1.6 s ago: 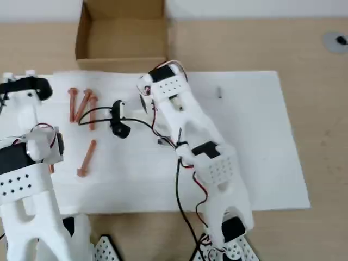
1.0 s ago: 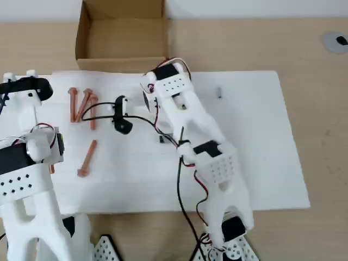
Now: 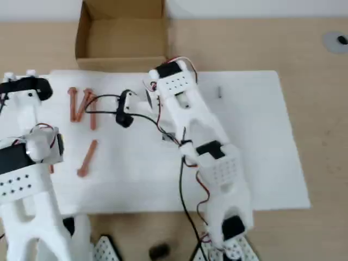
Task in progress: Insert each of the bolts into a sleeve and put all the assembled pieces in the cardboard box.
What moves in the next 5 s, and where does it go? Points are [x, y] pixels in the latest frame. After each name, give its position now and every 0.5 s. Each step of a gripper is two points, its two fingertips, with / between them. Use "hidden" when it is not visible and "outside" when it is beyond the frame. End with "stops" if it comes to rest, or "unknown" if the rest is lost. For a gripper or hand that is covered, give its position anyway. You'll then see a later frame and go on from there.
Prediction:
copper bolt: [48, 155] [44, 151] [39, 147] [38, 138] [43, 120] [47, 102] [38, 99] [67, 74] [82, 77] [93, 90] [101, 112]
black sleeve: hidden hidden hidden hidden hidden hidden hidden hidden [142, 116] [136, 123] [126, 135]
black sleeve: [159, 252] [161, 255] [162, 258] stops
left gripper: [43, 148]/[51, 146] [38, 145]/[46, 143] [33, 141]/[42, 139] [32, 133]/[41, 130] [37, 116]/[46, 112] [42, 100]/[52, 95] [31, 100]/[42, 92] [59, 76]/[71, 71] [76, 75]/[88, 73] [86, 88]/[99, 85] [90, 108]/[105, 104]
right gripper: [164, 137]/[167, 128] [150, 118]/[155, 109] [136, 99]/[144, 91] [127, 95]/[136, 88] [126, 115]/[135, 108] [125, 135]/[133, 128] [122, 119]/[131, 112] [131, 106]/[140, 99] [135, 115]/[146, 107] [130, 127]/[142, 117] [120, 139]/[131, 129]

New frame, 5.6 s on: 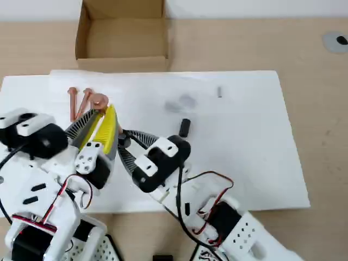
copper bolt: [109, 115] [110, 116] [113, 120] [119, 131] [132, 125] [141, 112] hidden hidden hidden hidden hidden
black sleeve: [124, 138] [124, 138] [125, 139] hidden hidden [143, 116] hidden hidden hidden hidden hidden
left gripper: [96, 109]/[112, 105] [97, 110]/[113, 106] [102, 114]/[116, 110] [106, 122]/[124, 123] [88, 123]/[112, 123] [59, 114]/[80, 111] [47, 104]/[62, 101] [50, 96]/[67, 92] [50, 84]/[68, 79] [57, 87]/[74, 84] [64, 93]/[79, 91]
right gripper: [118, 142]/[129, 131] [119, 142]/[129, 131] [120, 144]/[131, 132] [120, 145]/[132, 132] [129, 132]/[140, 121] [136, 94]/[148, 87] [137, 50]/[147, 46] [139, 44]/[149, 40] [144, 50]/[154, 47] [146, 51]/[155, 47] [147, 50]/[157, 46]

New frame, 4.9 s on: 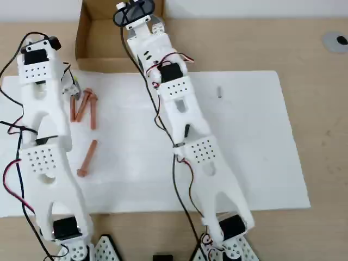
copper bolt: [73, 104] [75, 104] [76, 103] [69, 103] [59, 102] [53, 107] [49, 101] [48, 106] stops
copper bolt: [83, 104] [87, 104] [90, 103] stops
copper bolt: [93, 111] [96, 111] [99, 111] stops
left gripper: [63, 92]/[79, 91] [67, 93]/[79, 92] [70, 94]/[79, 93] [63, 92]/[72, 90] [54, 88]/[62, 86] [47, 96]/[55, 94] [44, 98]/[53, 96] [42, 104]/[51, 98] stops
right gripper: [147, 49]/[156, 46] [148, 50]/[160, 46] [149, 51]/[163, 46] [157, 55]/[172, 51] [167, 60]/[182, 57] [180, 69]/[195, 67] [185, 85]/[201, 83] [176, 109]/[192, 104] [158, 122]/[176, 115] [161, 123]/[179, 118] [163, 125]/[182, 121]

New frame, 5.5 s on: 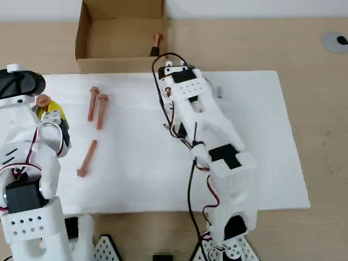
copper bolt: [48, 108] [48, 108] [48, 108] [48, 108] [44, 107] [36, 109] [48, 102] [58, 100] [61, 97] [71, 94] [91, 98]
copper bolt: [88, 159] [88, 159] [85, 157] [73, 151] [72, 151] [72, 151] [72, 151] [72, 151] [72, 151] [72, 151] hidden
black sleeve: [183, 129] [179, 128] [175, 109] hidden hidden hidden hidden hidden hidden hidden [113, 121]
left gripper: [42, 107]/[51, 101] [42, 107]/[51, 101] [42, 107]/[51, 101] [41, 106]/[51, 100] [36, 106]/[46, 99] [23, 106]/[36, 98] [35, 101]/[46, 92] [43, 100]/[54, 91] [44, 98]/[57, 88] [55, 94]/[69, 86] [77, 95]/[92, 89]
right gripper: [166, 127]/[185, 123] [168, 127]/[185, 126] [165, 99]/[181, 99] [164, 73]/[176, 69] [137, 90]/[149, 84] [136, 116]/[147, 108] [125, 132]/[134, 124] [117, 130]/[126, 122] [116, 125]/[125, 117] [112, 122]/[122, 113] [108, 126]/[118, 117]

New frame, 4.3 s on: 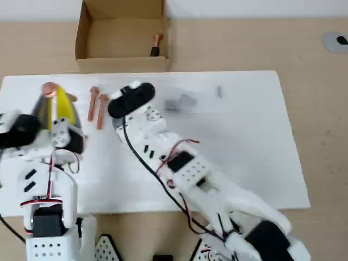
copper bolt: [61, 94] [85, 96] [101, 102] [96, 102] [99, 108] [100, 108] [99, 106] [101, 103] [100, 99] [108, 100] [115, 110]
black sleeve: hidden [113, 121] [113, 121] [112, 121] [112, 121] [112, 120] [112, 120] [117, 117] [126, 116] [128, 124] [127, 126]
left gripper: [45, 95]/[58, 85] [71, 93]/[85, 86] [88, 97]/[102, 93] [82, 97]/[97, 92] [87, 106]/[101, 103] [86, 108]/[100, 103] [85, 106]/[99, 101] [86, 101]/[100, 96] [85, 96]/[100, 91] [93, 96]/[107, 91] [100, 106]/[115, 102]
right gripper: [115, 119]/[125, 111] [108, 126]/[118, 117] [107, 126]/[117, 116] [107, 126]/[116, 116] [107, 126]/[116, 116] [107, 125]/[117, 115] [107, 125]/[118, 115] [111, 121]/[122, 111] [119, 120]/[132, 109] [121, 128]/[134, 116] [120, 130]/[133, 118]

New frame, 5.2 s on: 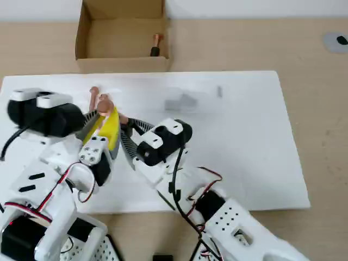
copper bolt: [115, 114] [114, 116] [115, 117] [117, 119] [116, 122] [119, 125] [125, 114] [120, 111] [116, 114] [124, 109] [118, 98]
black sleeve: [127, 126] [126, 126] [126, 130] [127, 131] [126, 131] [127, 133] [125, 132] [124, 132] [126, 132] [129, 120] [128, 113]
left gripper: [99, 110]/[115, 107] [99, 112]/[115, 109] [100, 112]/[116, 109] [104, 115]/[118, 111] [102, 119]/[117, 115] [106, 123]/[120, 120] [92, 118]/[115, 116] [70, 118]/[97, 114] [71, 122]/[99, 118] [63, 127]/[93, 124] [55, 130]/[85, 127]
right gripper: [120, 130]/[133, 119] [120, 130]/[132, 119] [120, 134]/[132, 122] [121, 135]/[133, 123] [120, 136]/[132, 124] [121, 138]/[133, 126] [118, 136]/[131, 124] [117, 135]/[130, 124] [119, 135]/[133, 123] [121, 123]/[135, 111] [120, 115]/[134, 103]

